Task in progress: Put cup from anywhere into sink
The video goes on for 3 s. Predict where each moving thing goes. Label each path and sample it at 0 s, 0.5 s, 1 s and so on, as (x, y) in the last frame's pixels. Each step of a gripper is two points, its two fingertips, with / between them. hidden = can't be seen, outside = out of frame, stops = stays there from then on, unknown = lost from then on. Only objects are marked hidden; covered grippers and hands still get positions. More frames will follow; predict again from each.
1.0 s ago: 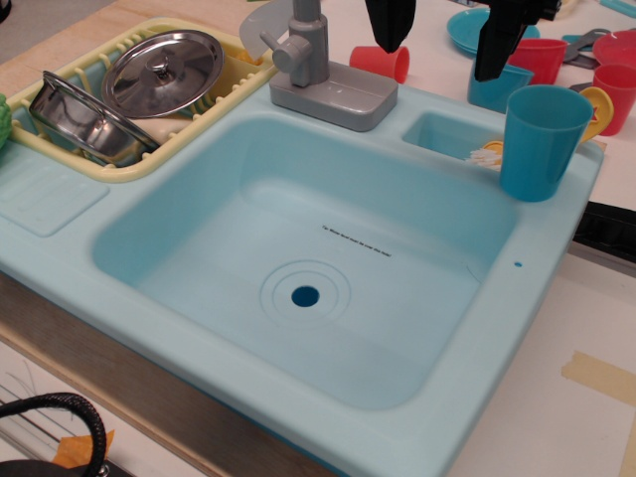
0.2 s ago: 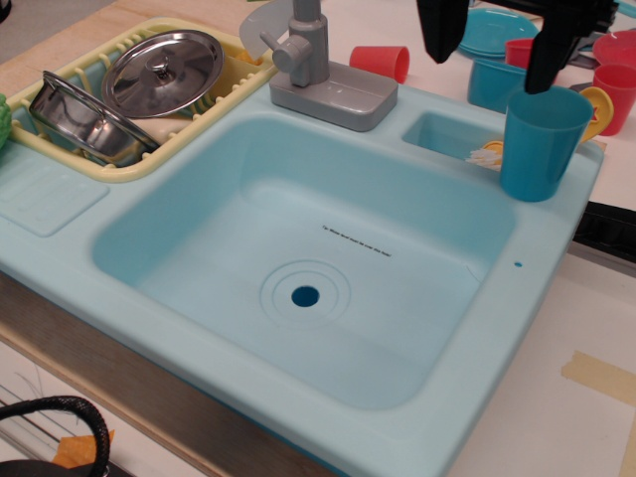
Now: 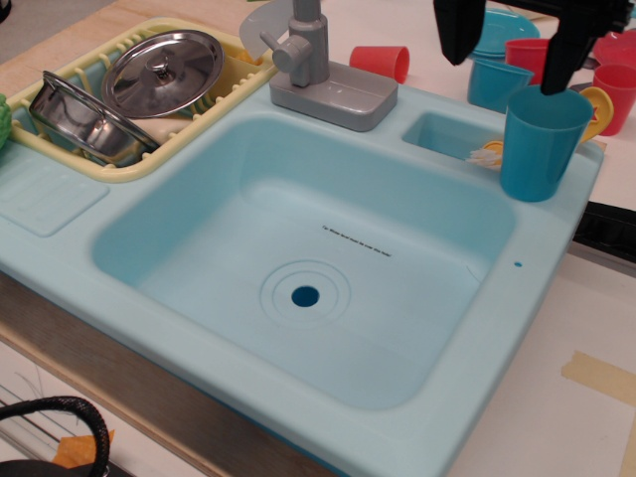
teal plastic cup: (542, 141) (541, 140) (538, 135) (504, 127) (447, 109) (266, 249) (216, 276)
black robot gripper: (456, 65)/(551, 93) (461, 94)/(548, 116) (459, 124)/(524, 134) (458, 141)/(482, 143) (400, 121)/(425, 125) (305, 132)/(362, 145) (268, 129)/(367, 153)

